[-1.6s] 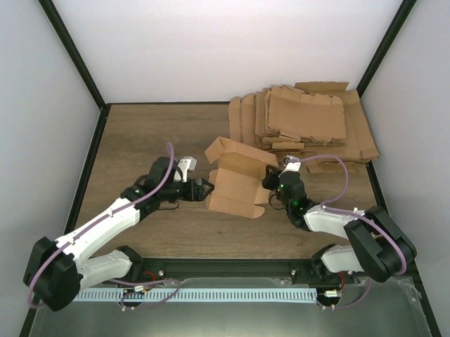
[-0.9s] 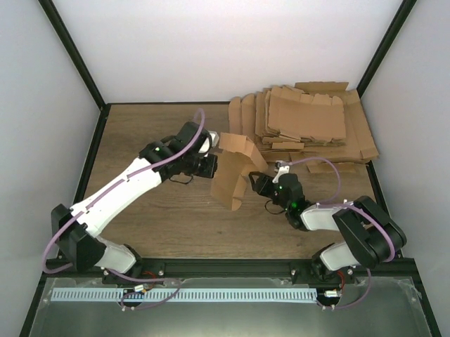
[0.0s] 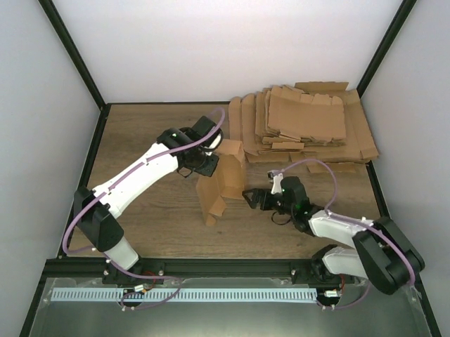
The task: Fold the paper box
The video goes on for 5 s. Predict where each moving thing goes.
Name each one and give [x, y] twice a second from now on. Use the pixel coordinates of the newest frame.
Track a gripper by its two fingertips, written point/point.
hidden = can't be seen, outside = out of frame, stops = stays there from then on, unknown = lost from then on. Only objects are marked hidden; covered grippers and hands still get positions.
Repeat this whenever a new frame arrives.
brown cardboard box: [221, 178] [221, 180] [220, 182] [220, 184] [216, 186] [216, 187] [218, 188] [217, 189] stops
robot's right gripper: [243, 193]/[260, 192] [244, 163]/[264, 158] [236, 151]/[253, 144] [225, 162]/[233, 155] [223, 171]/[233, 163] [226, 180]/[236, 172] [225, 175]/[236, 165] [224, 178]/[231, 171] [225, 182]/[231, 176] [226, 175]/[232, 168] [222, 180]/[227, 172]

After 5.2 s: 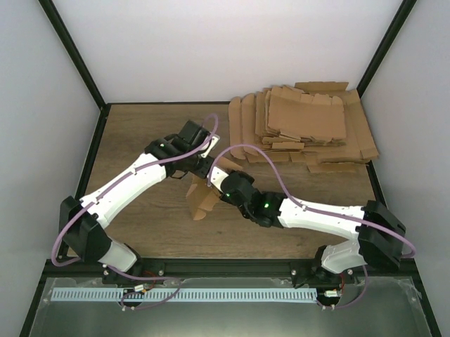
brown cardboard box: [213, 185] [214, 184] [220, 181] [223, 186] [224, 188] [224, 188] [226, 186] stops
robot's left gripper: [208, 165]/[209, 165] [211, 163]/[215, 165] [185, 137]/[205, 144] [195, 165]/[215, 173] [205, 173]/[224, 188] [207, 178]/[225, 193] [204, 165]/[209, 167] [211, 166]/[212, 166] stops
robot's right gripper: [224, 177]/[229, 170] [228, 171]/[229, 168] [241, 166]/[243, 164] [245, 179]/[247, 178] [244, 181]/[246, 180] [244, 181]/[246, 180] [242, 178]/[244, 177] [244, 175]/[248, 173] [238, 177]/[259, 170] [243, 174]/[258, 167] [242, 179]/[256, 172]

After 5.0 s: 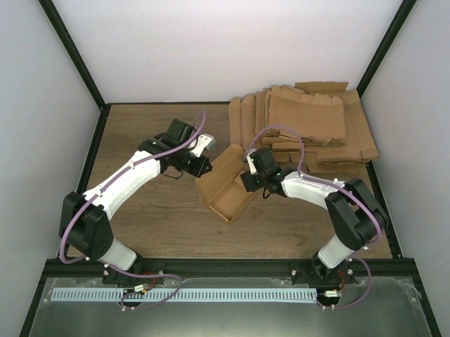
brown cardboard box: [227, 183] [227, 183] [225, 182] [226, 183] [226, 184] [226, 176] [232, 166] stops
robot's left gripper: [210, 168]/[211, 169] [210, 168]/[211, 168] [211, 167]/[211, 167] [210, 167]/[211, 167] [210, 167]/[212, 168] [194, 145]/[216, 155] [167, 141]/[192, 143] [168, 153]/[192, 154] [174, 158]/[196, 161] [180, 163]/[200, 165] [192, 152]/[208, 153]
robot's right gripper: [242, 179]/[256, 172] [245, 185]/[255, 179] [248, 183]/[250, 181] [244, 184]/[252, 179] [246, 183]/[250, 180] [250, 179]/[251, 179] [257, 176]/[260, 176] [243, 171]/[267, 170] [251, 164]/[274, 163] [258, 161]/[278, 159] [260, 152]/[278, 151]

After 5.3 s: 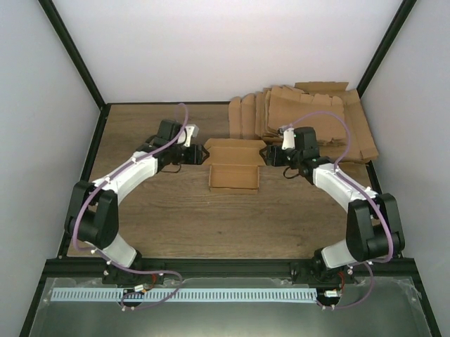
brown cardboard box: [235, 166] [233, 166] [234, 169] [236, 173] [237, 178] [239, 181] stops
robot's left gripper: [198, 154]/[208, 155] [202, 153]/[209, 153] [211, 156]/[214, 156] [213, 164]/[216, 164] [214, 175]/[216, 175] [208, 174]/[218, 174] [188, 165]/[212, 163] [191, 155]/[205, 146] [206, 167]/[216, 159] [216, 180]/[223, 173] [216, 179]/[222, 174]
robot's right gripper: [261, 152]/[275, 151] [256, 156]/[264, 156] [251, 159]/[257, 158] [254, 166]/[258, 165] [256, 178]/[259, 178] [258, 176]/[262, 176] [259, 176]/[263, 176] [259, 177]/[263, 176] [258, 179]/[264, 178] [258, 182]/[264, 181] [252, 184]/[268, 182]

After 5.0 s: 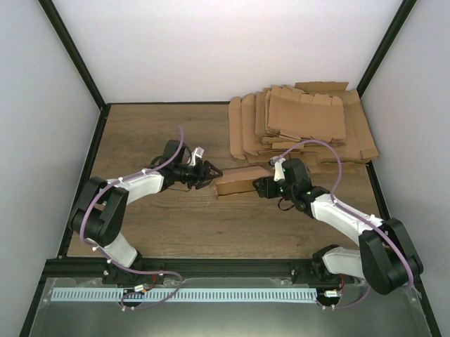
robot's left gripper: [216, 180]/[222, 174] [214, 178]/[221, 172] [213, 178]/[220, 173] [212, 178]/[220, 172] [215, 181]/[222, 176] [216, 182]/[223, 178] [207, 176]/[222, 171] [212, 180]/[221, 176] [215, 188]/[221, 185] [209, 184]/[221, 181] [208, 175]/[225, 172]
robot's right gripper: [253, 183]/[268, 181] [250, 189]/[270, 186] [259, 168]/[282, 168] [259, 170]/[272, 172] [257, 176]/[266, 178] [256, 178]/[263, 180] [259, 178]/[267, 179] [258, 178]/[270, 180] [259, 184]/[267, 185] [259, 180]/[271, 182] [257, 180]/[275, 181]

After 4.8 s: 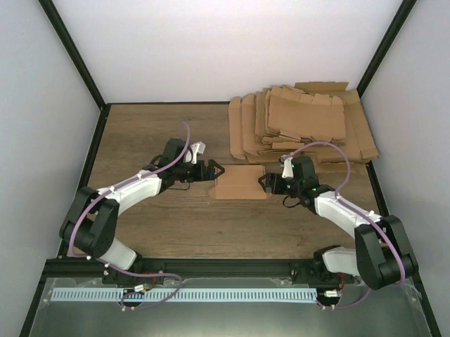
brown cardboard box: [240, 182] [240, 182] [239, 180] [240, 179] [240, 180] [240, 180] [240, 180] [240, 184] [238, 196] [237, 199] [236, 200]
robot's left gripper: [208, 173]/[224, 170] [209, 179]/[224, 176] [217, 179]/[225, 177] [215, 177]/[226, 175] [210, 174]/[225, 174] [212, 179]/[227, 179] [211, 170]/[223, 168] [217, 181]/[228, 177] [212, 190]/[225, 188] [212, 176]/[222, 175] [210, 181]/[220, 180]
robot's right gripper: [259, 180]/[274, 181] [256, 183]/[275, 186] [254, 183]/[266, 185] [253, 180]/[268, 182] [259, 180]/[274, 181] [258, 185]/[274, 185] [257, 174]/[272, 176] [252, 181]/[264, 184] [251, 192]/[266, 196] [251, 176]/[264, 177] [242, 180]/[252, 179]

